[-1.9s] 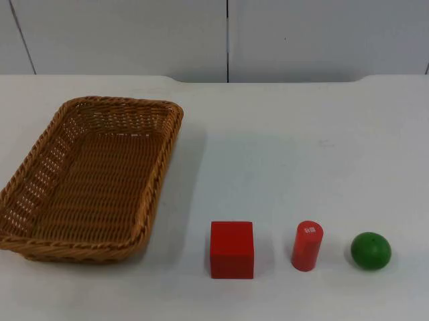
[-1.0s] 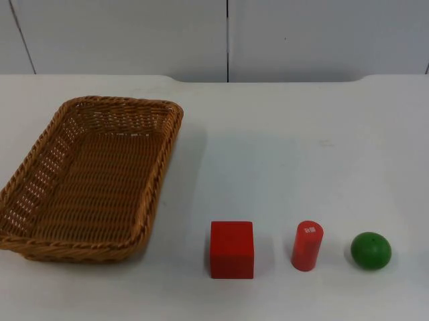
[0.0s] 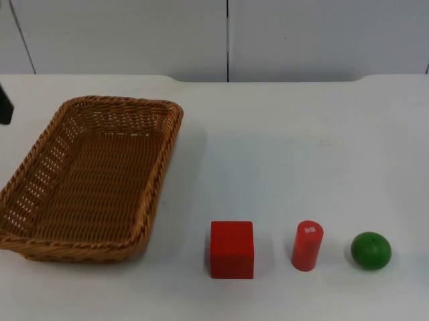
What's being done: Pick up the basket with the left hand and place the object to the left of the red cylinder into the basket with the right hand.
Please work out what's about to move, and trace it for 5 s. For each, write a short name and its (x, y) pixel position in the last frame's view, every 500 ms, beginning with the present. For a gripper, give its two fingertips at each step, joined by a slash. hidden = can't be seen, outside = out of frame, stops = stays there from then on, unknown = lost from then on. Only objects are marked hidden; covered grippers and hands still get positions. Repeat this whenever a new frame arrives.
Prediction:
brown wicker basket: (94, 179) (94, 179) (91, 177) (79, 170) (67, 163) (50, 194) (38, 222) (39, 214) stops
red cube: (232, 249) (232, 249) (232, 249) (232, 249) (232, 249) (232, 249) (232, 249) (232, 249) (232, 239) (232, 212) (219, 184)
left black gripper: (7, 123)/(0, 120) (49, 155)/(10, 149) (76, 176)/(17, 169) (45, 158)/(10, 155) (14, 140)/(3, 141) outside outside outside outside outside outside
right black gripper: outside outside outside outside outside outside outside outside (270, 196)/(276, 156) (250, 206)/(254, 165) (221, 206)/(224, 166)

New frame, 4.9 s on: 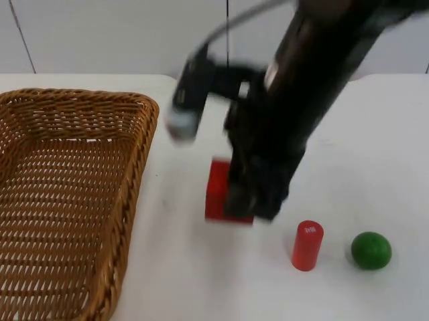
brown wicker basket: (39, 211) (40, 209) (41, 207) (42, 207) (43, 208) (44, 208) (44, 208) (45, 205) (86, 189) (136, 170) (166, 160)
red cube: (231, 191) (169, 156) (106, 121) (79, 128) (93, 170) (93, 171) (93, 171) (94, 168) (130, 156) (174, 143) (202, 137)
right black gripper: (234, 213)/(237, 173) (168, 179)/(173, 141) (102, 144)/(109, 109) (64, 142)/(71, 107) (87, 127)/(91, 94) (192, 36)/(195, 13) outside outside outside outside outside

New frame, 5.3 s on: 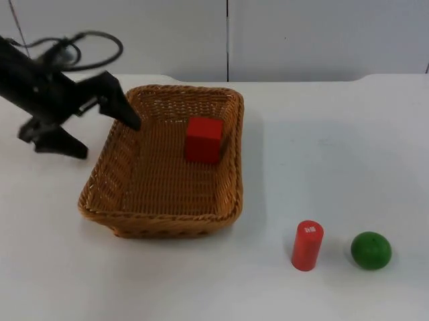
left black gripper: (139, 128)/(86, 156) (73, 56)/(8, 80) outside outside outside outside outside outside outside outside outside

